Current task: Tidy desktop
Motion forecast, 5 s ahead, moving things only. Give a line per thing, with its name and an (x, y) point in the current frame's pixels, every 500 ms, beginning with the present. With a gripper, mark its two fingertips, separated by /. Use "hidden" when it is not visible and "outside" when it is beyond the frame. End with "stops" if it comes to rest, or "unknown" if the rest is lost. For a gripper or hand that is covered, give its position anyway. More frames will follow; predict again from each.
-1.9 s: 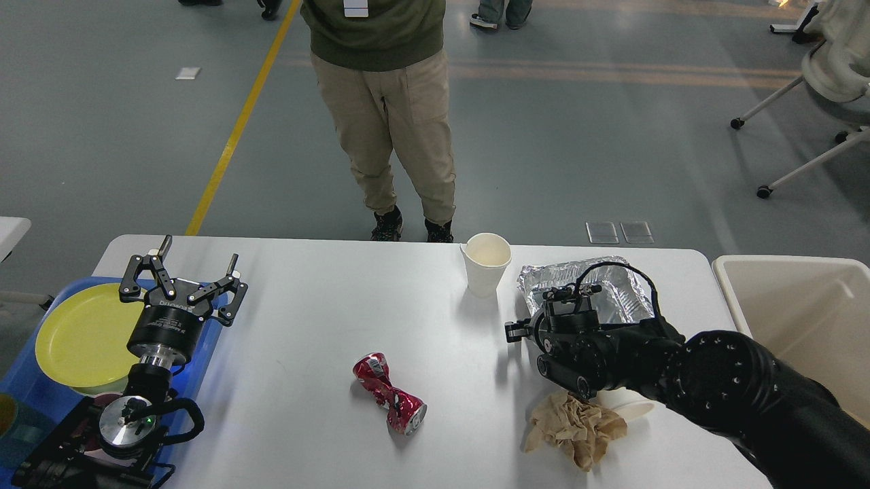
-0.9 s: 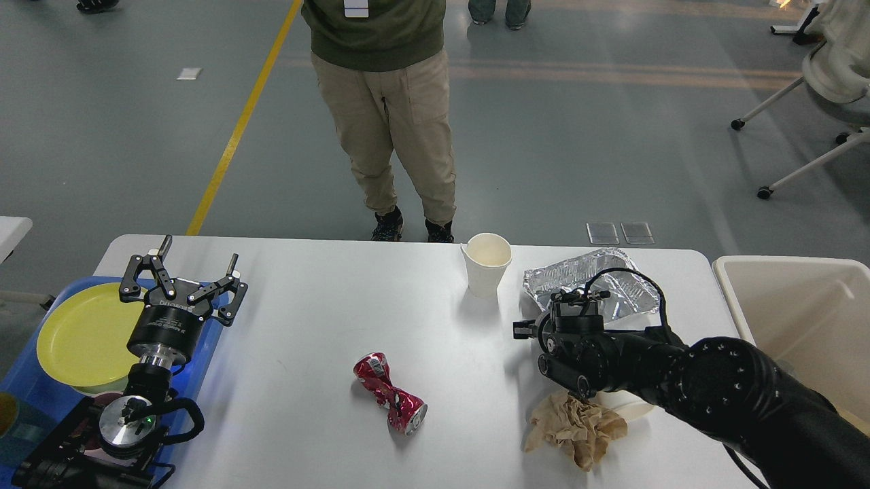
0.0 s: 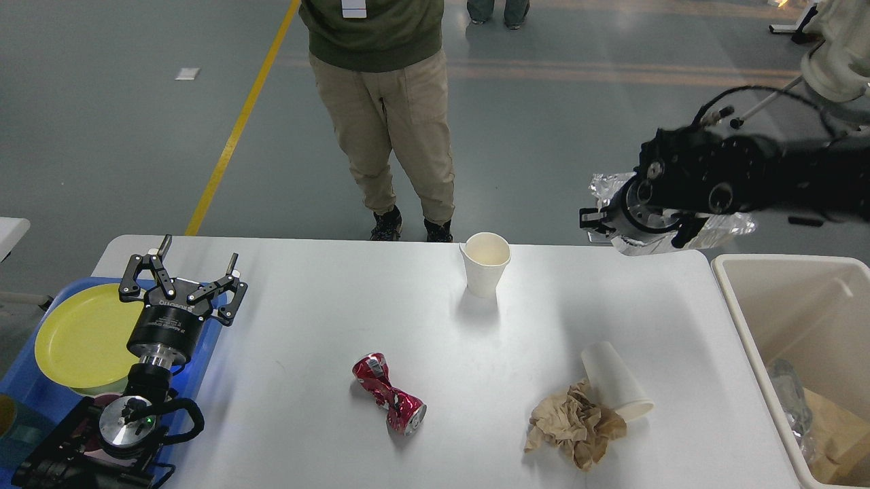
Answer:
aluminum foil tray: (669, 215) (721, 235) (822, 224) hidden (862, 356) (850, 377) (839, 393) (832, 405) (832, 412) stops
robot's right gripper: (607, 235)/(607, 235) (650, 255)/(650, 255) (765, 233)/(765, 233) outside (835, 362)/(835, 362) (804, 383)/(804, 383) (778, 364)/(834, 397) (791, 357)/(849, 389) (764, 291)/(829, 306) (674, 242)/(749, 247) (635, 246)/(721, 247)

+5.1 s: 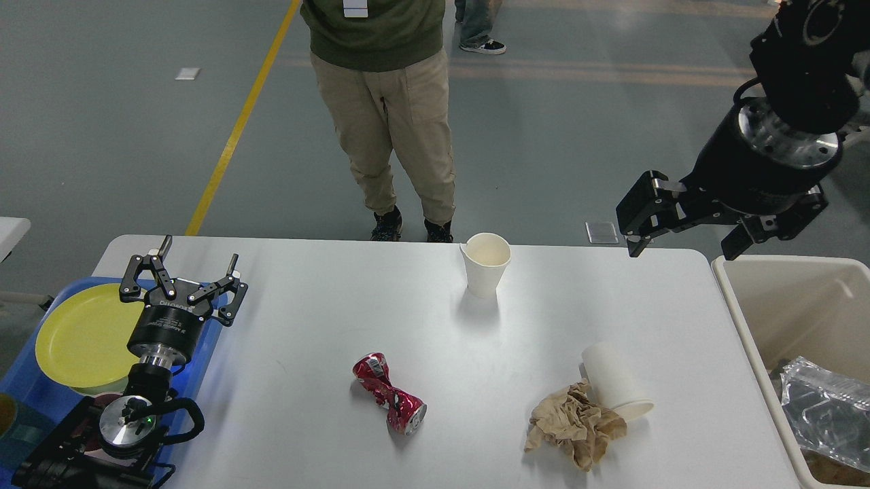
white paper cup: (485, 264) (485, 264) (485, 264) (485, 264) (485, 264) (486, 264) (487, 265) (497, 266) (509, 264) (527, 262) (627, 274)
robot's right gripper: (633, 244)/(720, 246) (627, 234)/(712, 238) (561, 222)/(621, 235) (498, 235)/(546, 253) (488, 244)/(529, 268) (499, 248)/(530, 267) (506, 262)/(521, 271) (517, 277)/(517, 277) (518, 270)/(518, 270) (570, 256)/(570, 256) (661, 261)/(661, 261)

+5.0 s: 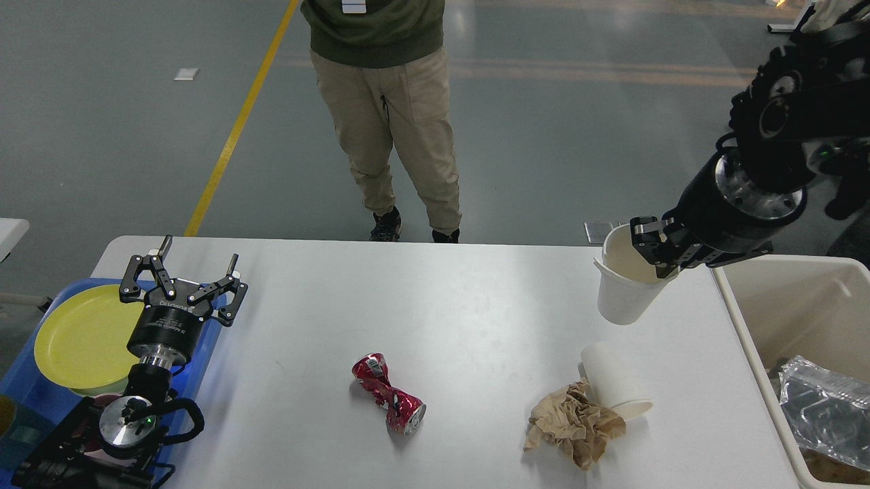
white paper cup: (632, 274) (701, 262) (847, 308) (859, 406) (847, 415) (835, 422) (818, 416) stops
robot's right gripper: (663, 264)/(663, 264) (746, 256)/(746, 256) outside outside outside (849, 420)/outside (838, 407)/outside (851, 366)/outside (754, 266)/(825, 285) (680, 283)/(764, 286) (652, 286)/(737, 285)

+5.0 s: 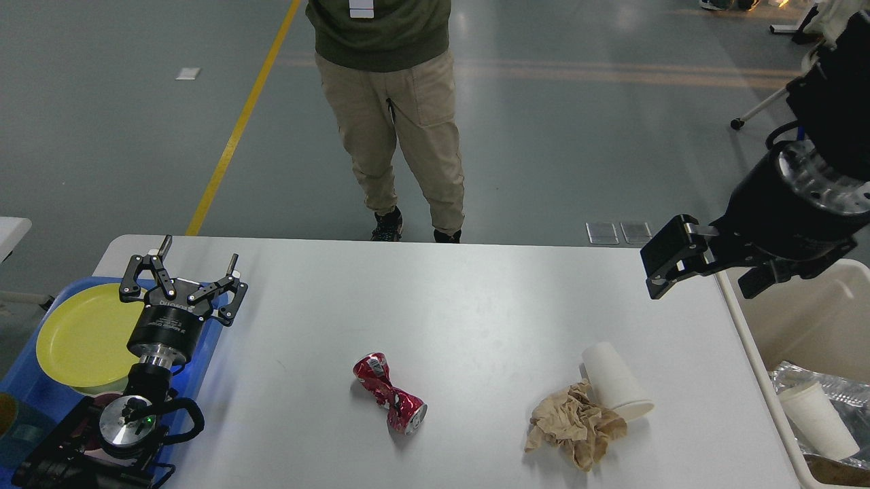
white paper cup: (616, 382) (616, 382) (615, 382) (613, 383) (615, 382) (615, 379) (623, 372) (654, 319) (686, 298) (763, 272) hidden
robot's right gripper: (652, 286)/(737, 285) (642, 309)/(711, 312) (610, 379)/(663, 371) (588, 388)/(639, 382) (596, 388)/(636, 385) (616, 389)/(616, 389) (624, 380)/(624, 380) (649, 331)/(649, 331) (676, 304)/(676, 304) (754, 281)/(754, 281) outside

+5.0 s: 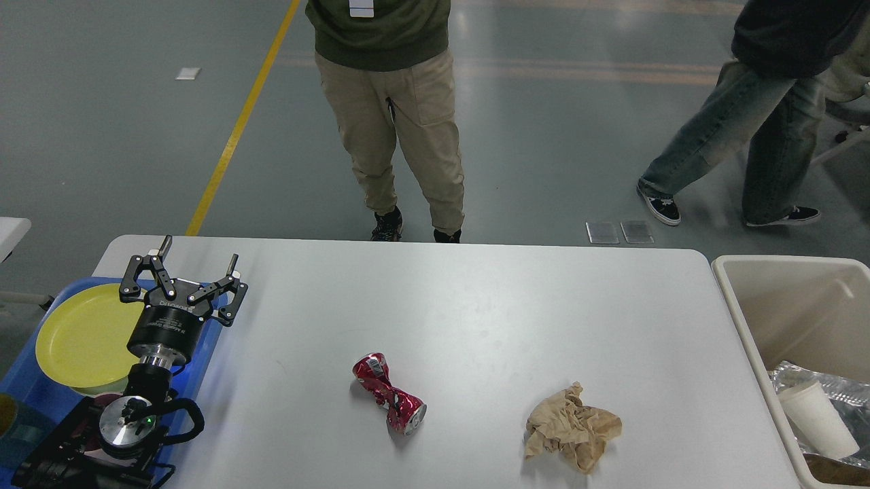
white paper cup: hidden hidden hidden (864, 406) (862, 424) (861, 432) stops
robot's right gripper: outside outside outside (832, 402)/outside (836, 394)/outside (835, 372)/outside (746, 305)/(813, 327) (681, 285)/(760, 292) (667, 297)/(755, 296) (603, 330)/(678, 335) (525, 381)/(583, 390)

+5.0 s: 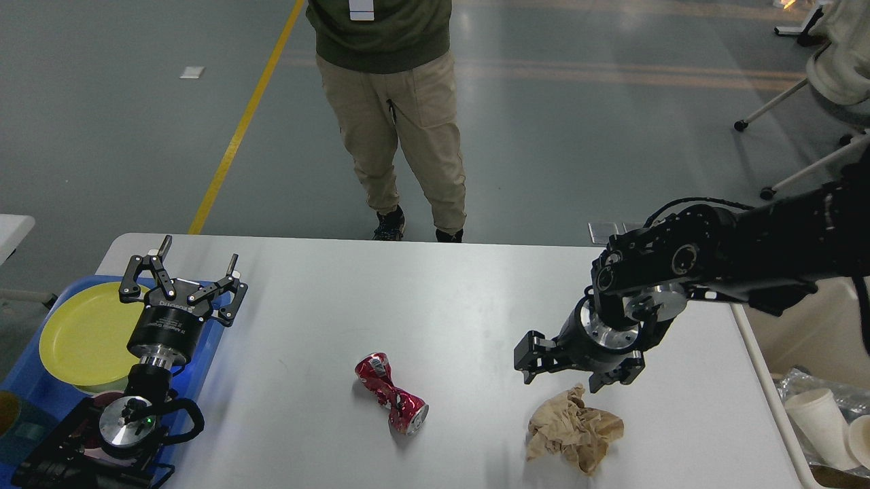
crumpled brown paper: (572, 428) (572, 428) (579, 422) (590, 419) (600, 407) (657, 351) (707, 295) hidden hidden (865, 398) (847, 401)
robot's right gripper: (527, 378)/(586, 387) (538, 414)/(594, 422) (548, 413)/(594, 423) (570, 427)/(570, 427) (571, 418)/(571, 418) (629, 367)/(629, 367) (679, 298)/(679, 298) (768, 279)/(768, 279) outside (855, 393)/(855, 393) (813, 413)/(813, 413)

